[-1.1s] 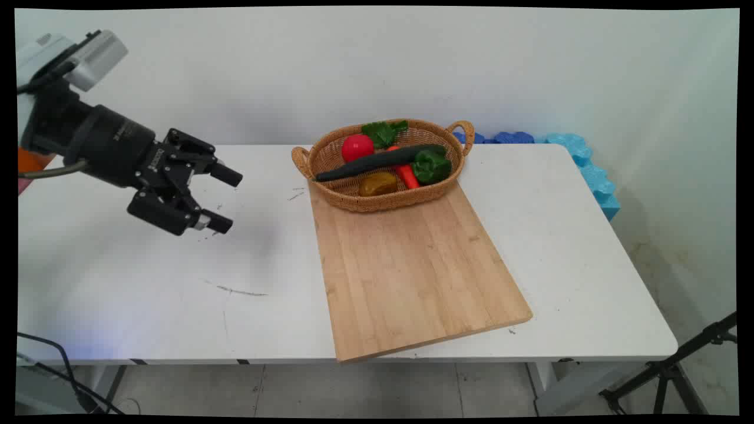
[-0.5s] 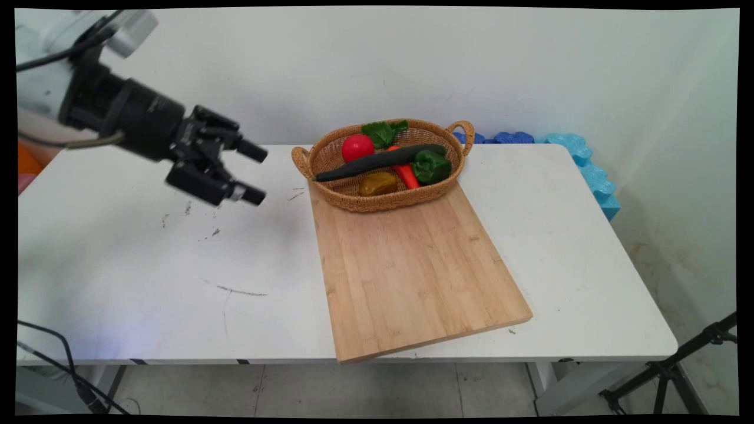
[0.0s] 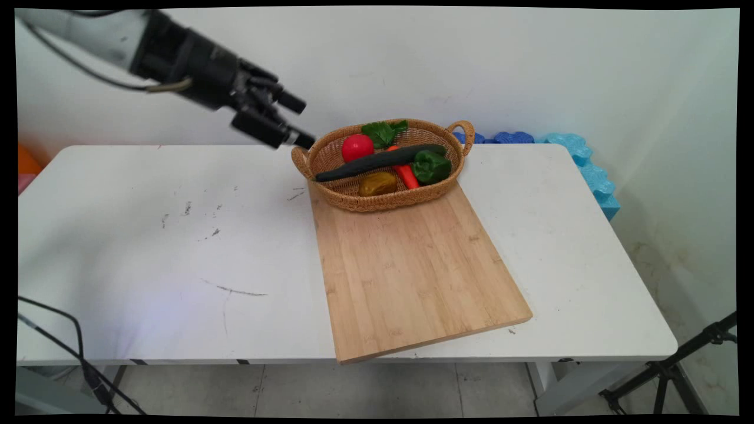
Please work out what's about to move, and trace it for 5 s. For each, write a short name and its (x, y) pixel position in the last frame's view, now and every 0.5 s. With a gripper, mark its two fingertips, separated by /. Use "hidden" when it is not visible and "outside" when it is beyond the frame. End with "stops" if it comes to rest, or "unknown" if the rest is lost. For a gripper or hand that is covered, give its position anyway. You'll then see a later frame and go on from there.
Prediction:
dark green cucumber: (382, 160) (382, 160) (382, 160) (382, 160) (382, 160) (382, 161) (382, 160) (384, 147) (382, 132) (374, 153) (376, 176)
black robot gripper: (312, 144)/(304, 108) (337, 145)/(330, 119) (362, 145)/(355, 129) (383, 149)/(378, 140) (391, 162)/(387, 151) (389, 164)/(389, 153) (389, 163)/(389, 154) (389, 150)/(390, 141) (382, 134)/(385, 125) (372, 156)/(374, 146) (375, 180)/(377, 170)

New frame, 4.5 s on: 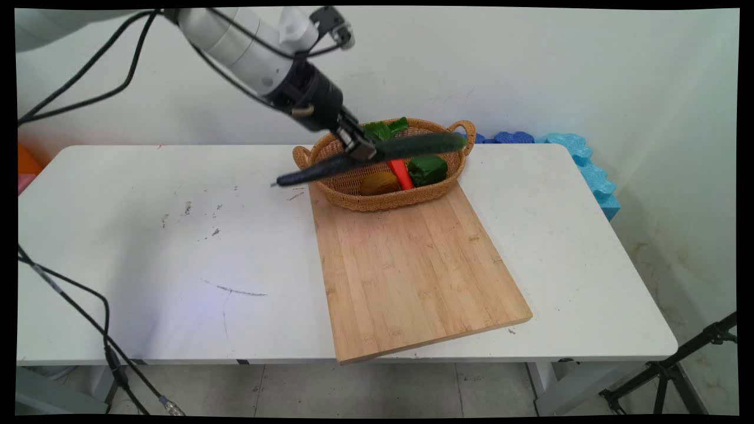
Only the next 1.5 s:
dark green cucumber: (373, 154) (376, 178) (378, 202) (381, 224)
black robot gripper: (371, 158)/(373, 147) (375, 182)/(377, 171) (379, 206)/(381, 195) (383, 228)/(385, 218)

